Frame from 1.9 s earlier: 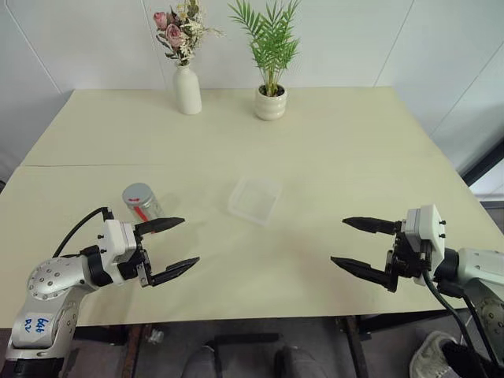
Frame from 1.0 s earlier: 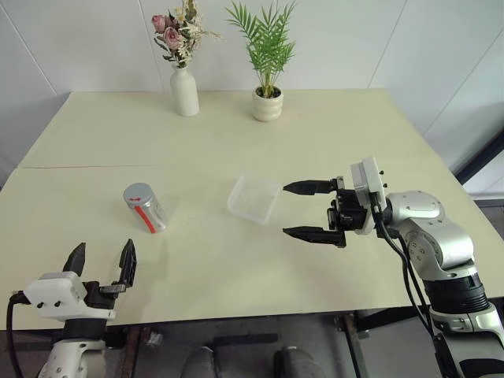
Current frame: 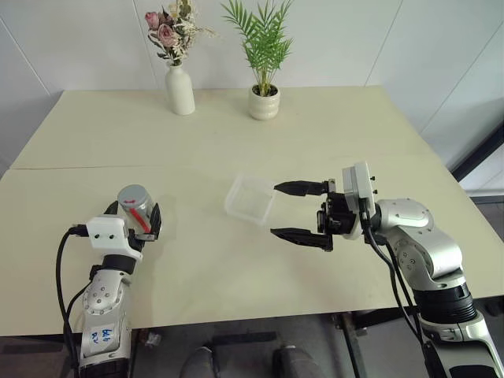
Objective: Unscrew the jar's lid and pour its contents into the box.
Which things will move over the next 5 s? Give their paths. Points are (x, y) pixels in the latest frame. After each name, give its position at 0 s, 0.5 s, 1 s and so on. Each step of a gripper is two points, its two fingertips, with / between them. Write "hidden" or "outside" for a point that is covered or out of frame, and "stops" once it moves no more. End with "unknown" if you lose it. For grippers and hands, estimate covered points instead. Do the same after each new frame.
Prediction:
silver jar with red stripe: (139, 212) (148, 203) (156, 194) (181, 191) (219, 202) (224, 200) (225, 199) (235, 213) (242, 227) (239, 227) (236, 226)
gray lid with red arrow: (132, 197) (138, 187) (143, 177) (172, 172) (215, 180) (221, 179) (222, 178) (233, 191) (241, 206) (237, 205) (234, 204)
left gripper: (117, 201)/(157, 202) (128, 193)/(162, 194) (140, 185)/(168, 185) (167, 180)/(193, 186) (208, 185)/(229, 204) (212, 183)/(233, 204) (213, 182)/(234, 203) (225, 194)/(246, 218) (234, 207)/(253, 233) (232, 208)/(251, 232) (229, 208)/(248, 231)
right gripper: (273, 187)/(270, 230) (271, 184)/(266, 226) (269, 182)/(262, 222) (250, 170)/(238, 208) (228, 158)/(206, 190) (227, 159)/(203, 189) (222, 162)/(202, 188) (223, 178)/(219, 207) (224, 191)/(232, 224) (222, 182)/(229, 220) (220, 174)/(226, 217)

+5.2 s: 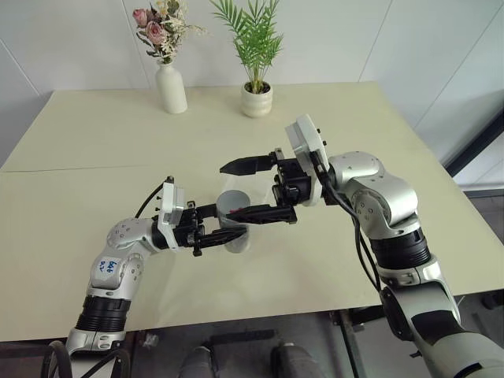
right gripper: (220, 170)/(225, 216) (215, 173)/(215, 216) (216, 176)/(213, 216) (231, 172)/(224, 210) (250, 166)/(242, 201) (269, 161)/(261, 192) (233, 173)/(224, 210) (224, 173)/(214, 210) (232, 170)/(223, 207) (255, 161)/(245, 194) (261, 162)/(252, 195)

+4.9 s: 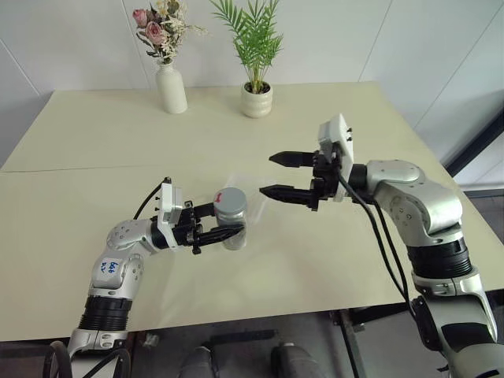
silver jar with red stripe: (232, 223) (232, 223) (232, 223) (233, 223) (233, 222) (232, 221) (229, 219) (224, 218) (221, 215) (217, 209) (205, 195)
gray lid with red arrow: (230, 201) (230, 201) (231, 201) (231, 200) (230, 199) (230, 199) (269, 190) (335, 181) (352, 208) (341, 218) (342, 220)
left gripper: (224, 207)/(244, 227) (224, 207)/(244, 227) (225, 206)/(245, 226) (226, 206)/(245, 226) (225, 206)/(245, 225) (225, 205)/(245, 225) (221, 203)/(242, 222) (216, 203)/(237, 222) (212, 201)/(234, 219) (207, 196)/(230, 212) (196, 183)/(219, 198)
right gripper: (269, 158)/(259, 190) (229, 176)/(222, 213) (224, 178)/(216, 213) (228, 179)/(219, 213) (227, 182)/(221, 212) (227, 184)/(223, 211) (266, 179)/(260, 200) (335, 174)/(323, 188) (354, 200)/(340, 209) (357, 199)/(334, 214) (312, 177)/(303, 207)

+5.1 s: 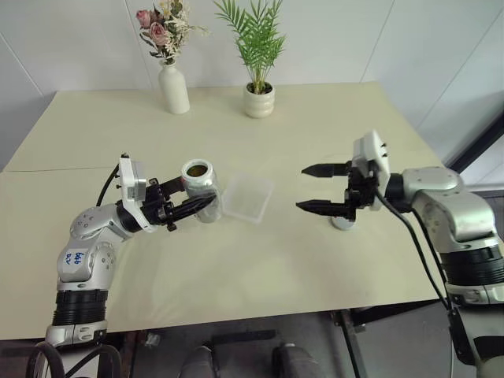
silver jar with red stripe: (202, 191) (182, 121) (214, 95) (263, 108) (268, 101) (265, 98) (245, 77) (169, 77) (97, 155) (105, 184) (106, 187)
left gripper: (193, 180)/(217, 195) (173, 109)/(197, 126) (210, 89)/(229, 109) (265, 115)/(274, 126) (273, 110)/(280, 119) (272, 107)/(279, 114) (251, 81)/(262, 89) (157, 52)/(184, 80) (81, 148)/(108, 146) (90, 176)/(115, 174) (84, 178)/(128, 176)
right gripper: (301, 171)/(295, 205) (306, 189)/(298, 218) (304, 183)/(294, 211) (301, 176)/(289, 201) (299, 175)/(287, 200) (298, 176)/(286, 200) (297, 177)/(286, 201) (295, 178)/(284, 202) (279, 179)/(271, 209) (273, 163)/(263, 204) (275, 169)/(265, 209)

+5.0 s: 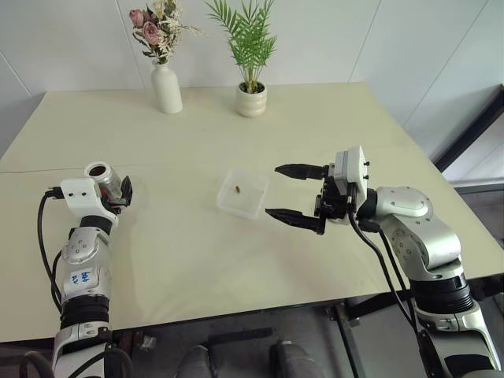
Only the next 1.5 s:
silver jar with red stripe: (106, 187) (106, 187) (100, 191) (94, 195)
left gripper: (84, 178)/(128, 176) (69, 187)/(113, 188) (109, 197)/(141, 217) (161, 200)/(179, 239)
right gripper: (275, 169)/(265, 209) (276, 176)/(266, 216) (306, 182)/(298, 222) (336, 187)/(328, 228)

